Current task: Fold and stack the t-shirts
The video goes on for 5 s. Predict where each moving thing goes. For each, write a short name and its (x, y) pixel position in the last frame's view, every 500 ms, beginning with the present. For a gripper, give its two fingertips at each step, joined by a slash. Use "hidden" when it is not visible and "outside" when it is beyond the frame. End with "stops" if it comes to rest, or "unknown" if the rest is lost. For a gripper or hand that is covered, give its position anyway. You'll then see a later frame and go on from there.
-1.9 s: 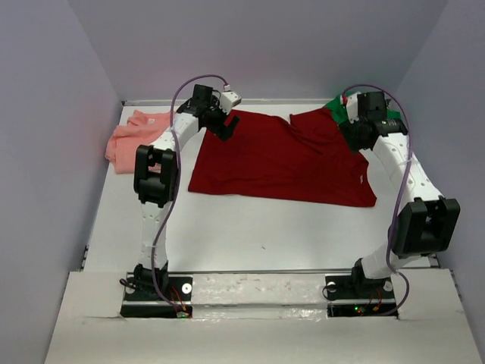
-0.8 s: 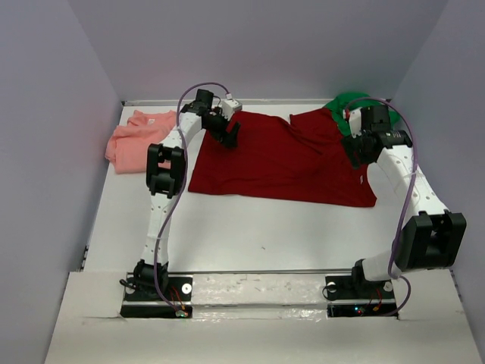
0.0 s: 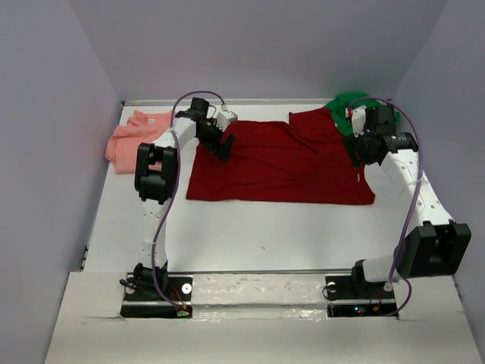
dark red t-shirt: (279, 162) (272, 165) (266, 168) (266, 168) (265, 168) (265, 167) stops
robot's left gripper: (216, 149)/(228, 159) (206, 158)/(220, 168) (196, 170)/(212, 180) (196, 162)/(213, 171) (200, 154)/(216, 163) (201, 152)/(216, 162) (202, 142)/(218, 151) (184, 145)/(203, 155) (159, 122)/(183, 131) (142, 143)/(167, 150) (141, 143)/(167, 150)
robot's right gripper: (359, 162)/(380, 153) (357, 166)/(379, 156) (351, 170)/(373, 160) (342, 173)/(362, 164) (342, 174)/(362, 164) (342, 174)/(362, 164) (345, 175)/(365, 166) (337, 167)/(356, 157) (315, 150)/(321, 146) (293, 155)/(296, 151) (297, 166)/(304, 158)

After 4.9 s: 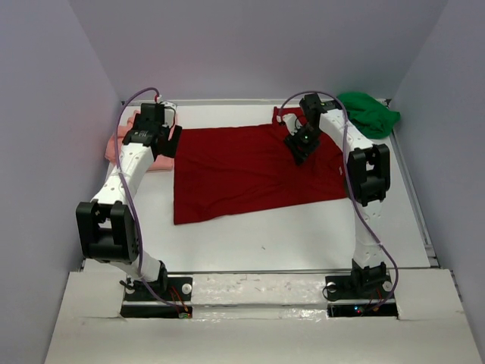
robot's left gripper: (141, 143)/(166, 150) (142, 143)/(167, 150) (143, 144)/(168, 151) (144, 144)/(169, 151) (147, 144)/(171, 151) (149, 145)/(174, 153) (150, 146)/(174, 153) stops
robot's right gripper: (296, 165)/(304, 157) (295, 164)/(303, 156) (297, 163)/(297, 163) (304, 168)/(304, 168) (312, 192)/(313, 191) (308, 204)/(320, 191) (302, 178)/(304, 176) (307, 202)/(310, 199) (301, 203)/(308, 197) (300, 199)/(310, 189) (311, 199)/(323, 188)

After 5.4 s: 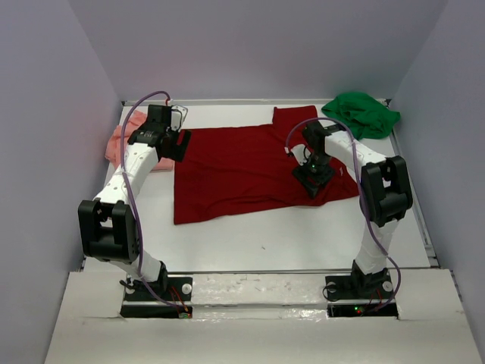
robot's right gripper: (311, 198)/(321, 188) (308, 200)/(316, 193) (309, 198)/(310, 197) (310, 190)/(310, 190) (308, 171)/(308, 171) (297, 165)/(297, 165) (293, 163)/(293, 163) (290, 158)/(290, 158) (288, 153)/(288, 153) (280, 160)/(290, 149) (285, 156)/(293, 147)

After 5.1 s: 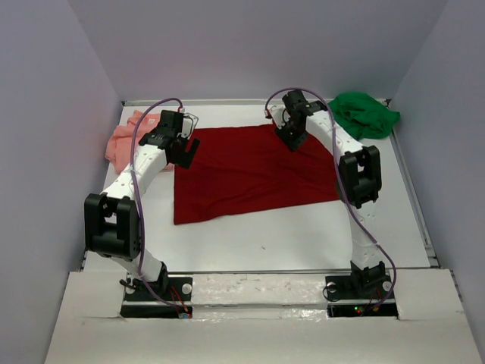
robot's right gripper: (290, 151)/(294, 148) (302, 159)/(303, 158) (312, 167)/(313, 165) (313, 179)/(314, 178) (310, 185)/(311, 185) (308, 186)/(310, 185) (309, 163)/(312, 161) (313, 163)/(315, 161) (312, 163)/(317, 160) (311, 164)/(317, 159) (310, 170)/(315, 165)

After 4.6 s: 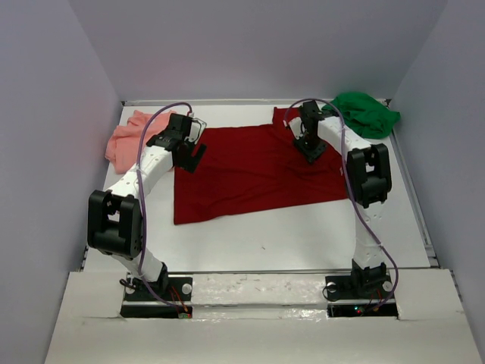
robot's right gripper: (311, 164)/(317, 159) (309, 171)/(315, 167) (308, 174)/(313, 171) (310, 175)/(310, 175) (306, 168)/(306, 168) (309, 163)/(309, 163) (312, 154)/(312, 154) (314, 153)/(314, 153) (313, 159)/(314, 158) (302, 162)/(320, 148) (311, 144)/(330, 130)

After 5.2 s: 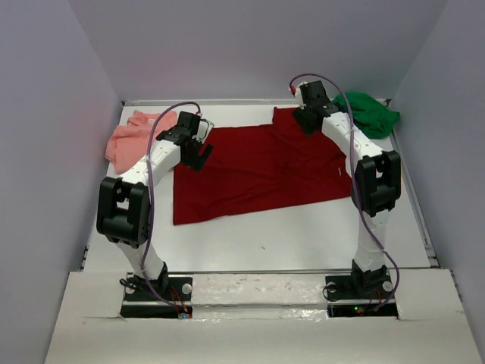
robot's left gripper: (174, 155)/(195, 167) (176, 143)/(196, 151) (179, 130)/(198, 137) (183, 131)/(202, 136) (173, 134)/(191, 137) (176, 132)/(194, 135) (182, 131)/(198, 134) (180, 130)/(197, 134) (180, 130)/(197, 134) (174, 131)/(189, 133) (175, 132)/(187, 133)
robot's right gripper: (315, 128)/(333, 116) (333, 113)/(340, 109) (328, 120)/(335, 116) (329, 139)/(335, 135) (331, 138)/(337, 135) (331, 142)/(337, 139) (332, 142)/(337, 139) (332, 142)/(337, 139) (332, 143)/(336, 140) (330, 147)/(333, 145) (330, 148)/(333, 146)

